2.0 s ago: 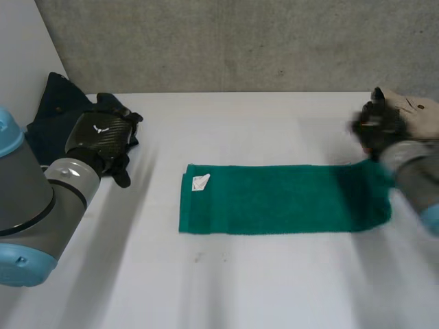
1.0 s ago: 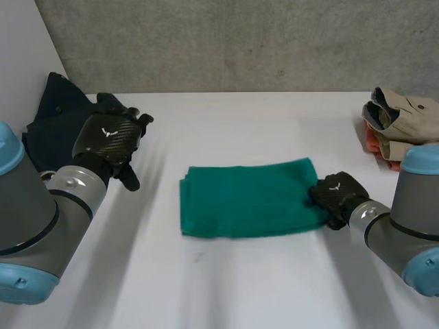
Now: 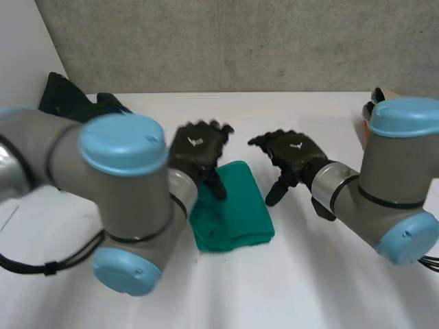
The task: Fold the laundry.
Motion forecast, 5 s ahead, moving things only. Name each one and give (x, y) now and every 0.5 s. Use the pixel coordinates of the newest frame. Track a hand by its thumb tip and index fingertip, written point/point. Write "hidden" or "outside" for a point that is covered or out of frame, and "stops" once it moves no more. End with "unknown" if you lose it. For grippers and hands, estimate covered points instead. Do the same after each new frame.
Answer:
green towel: (228, 208) (228, 208) (226, 208) (299, 131) (373, 54) (405, 87) (414, 111) stops
dark navy shorts: (77, 136) (77, 136) (77, 136) (77, 136) (77, 136) (77, 136) (77, 136) (77, 136) (81, 133) (136, 138) (216, 185)
left robot hand: (222, 197)/(233, 130) (200, 247)/(203, 184) (233, 177)/(277, 105) (231, 165)/(275, 89) (229, 153)/(273, 74) (231, 163)/(275, 88) (240, 151)/(287, 65) (131, 123)/(159, 61) (70, 116)/(78, 86) (137, 97)/(154, 58) (232, 171)/(276, 112)
right robot hand: (269, 203)/(249, 143) (265, 227)/(245, 175) (253, 259)/(222, 201) (323, 159)/(302, 117) (392, 60)/(383, 34) (423, 102)/(418, 62) outside (321, 167)/(288, 105) (324, 188)/(291, 129) (335, 196)/(305, 136) (346, 190)/(320, 129)

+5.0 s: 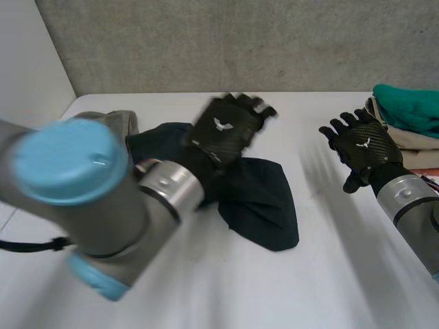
dark navy shorts: (216, 185) (216, 185) (219, 186) (238, 168) (266, 201) (266, 201) (268, 189) (262, 177) (258, 168) (255, 160) (204, 38)
left robot hand: (232, 171)/(276, 112) (139, 168)/(152, 132) (150, 159)/(160, 134) (296, 204)/(322, 163) (336, 219)/(379, 144) (176, 171)/(195, 124) (180, 154)/(199, 102) (177, 133)/(188, 108) (169, 109)/(179, 93) (161, 84)/(171, 70) outside
right robot hand: (346, 190)/(320, 129) (299, 221)/(272, 161) (292, 204)/(266, 159) (361, 149)/(348, 85) (381, 141)/(370, 75) (316, 178)/(306, 130) (304, 134)/(292, 113) (314, 118)/(299, 101) (325, 102)/(312, 86) (336, 84)/(324, 70) (336, 24)/(329, 10)

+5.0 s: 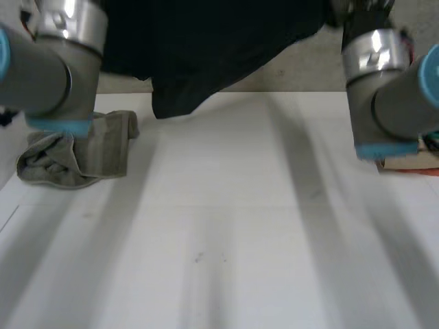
dark navy shorts: (204, 38) (228, 162) (226, 160) (224, 158) (239, 208) (252, 195) (248, 185) (258, 186) (271, 194) (258, 195) (250, 197)
left robot hand: outside (180, 215)/(196, 180) (178, 207)/(194, 172) (175, 199)/(192, 164) (187, 248)/(203, 218) (193, 152)/(204, 130) (185, 145)/(204, 99) (181, 145)/(203, 82) (185, 152)/(207, 81) (213, 173)/(232, 111) (234, 173)/(257, 112)
right robot hand: (336, 24)/(329, 10) (304, 202)/(287, 168) (304, 198)/(289, 167) (305, 195)/(292, 167) (328, 239)/(316, 212) (320, 171)/(309, 154) (327, 169)/(309, 142) (329, 163)/(313, 136) (323, 159)/(312, 134) (299, 175)/(283, 131) (284, 194)/(263, 140)

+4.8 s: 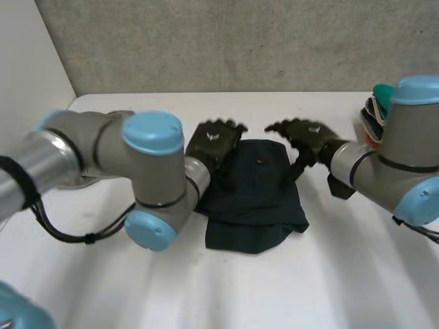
dark navy shorts: (251, 196) (250, 197) (245, 191) (274, 134) (324, 100) (372, 101) (410, 101) stops
gray towel: (80, 149) (80, 149) (80, 149) (80, 149) (80, 149) (80, 149) (80, 149) (83, 149) (99, 138) (183, 155) (257, 204)
left robot hand: (230, 185)/(246, 128) (240, 156)/(274, 88) (252, 165)/(304, 100) (258, 162)/(315, 90) (260, 148)/(317, 65) (265, 143)/(324, 53) (249, 141)/(304, 53) (152, 149)/(181, 97) (93, 137)/(99, 106) (164, 136)/(177, 82) (209, 194)/(231, 127)
right robot hand: (284, 184)/(265, 130) (283, 210)/(259, 157) (268, 215)/(249, 172) (288, 134)/(275, 101) outside outside outside outside (342, 190)/(314, 129) (336, 201)/(317, 139) (310, 230)/(299, 169)

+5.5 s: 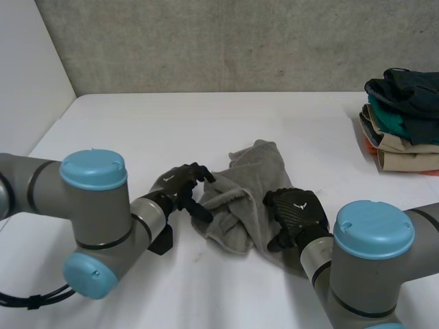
gray towel: (255, 204) (255, 201) (254, 197) (253, 186) (250, 145) (246, 105) (241, 66) (239, 124) (237, 174) (235, 176) (237, 173)
left robot hand: (210, 219)/(213, 180) (197, 222)/(200, 181) (183, 225)/(187, 182) (170, 213)/(174, 171) (155, 145)/(160, 113) (140, 77)/(147, 54) (127, 32)/(136, 11) (150, 135)/(156, 110) (141, 206)/(150, 173) (130, 219)/(138, 193) (127, 186)/(130, 171)
right robot hand: (270, 248)/(265, 201) (286, 222)/(278, 179) (301, 196)/(290, 157) (316, 166)/(304, 131) (331, 117)/(320, 87) (345, 68)/(337, 43) (351, 39)/(342, 13) (327, 134)/(312, 105) (319, 186)/(302, 161) (319, 186)/(302, 162) (334, 177)/(315, 132)

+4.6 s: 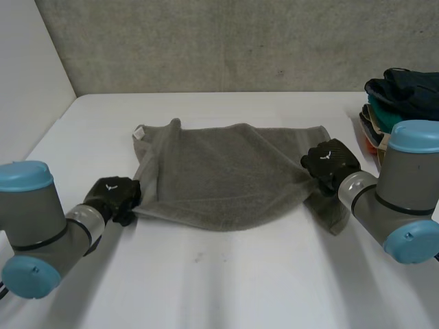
gray towel: (235, 176) (238, 172) (233, 171) (226, 164) (233, 180) (231, 178) (231, 178) (230, 176) (219, 157) (231, 175) (218, 55)
left robot hand: (131, 219)/(139, 199) (126, 178)/(128, 164) (125, 171)/(127, 159) (120, 166)/(121, 154) (104, 140)/(105, 129) (125, 127)/(126, 118) (124, 130)/(125, 120) (123, 130)/(125, 121) (109, 124)/(109, 114) (99, 153)/(104, 140) outside
right robot hand: (319, 186)/(303, 162) (338, 174)/(318, 125) (333, 234)/(313, 191) (334, 202)/(319, 178) (377, 173)/(359, 136) (338, 239)/(319, 193) (334, 236)/(320, 197) (334, 218)/(321, 188) (366, 152)/(355, 130) (385, 141)/(366, 124) outside

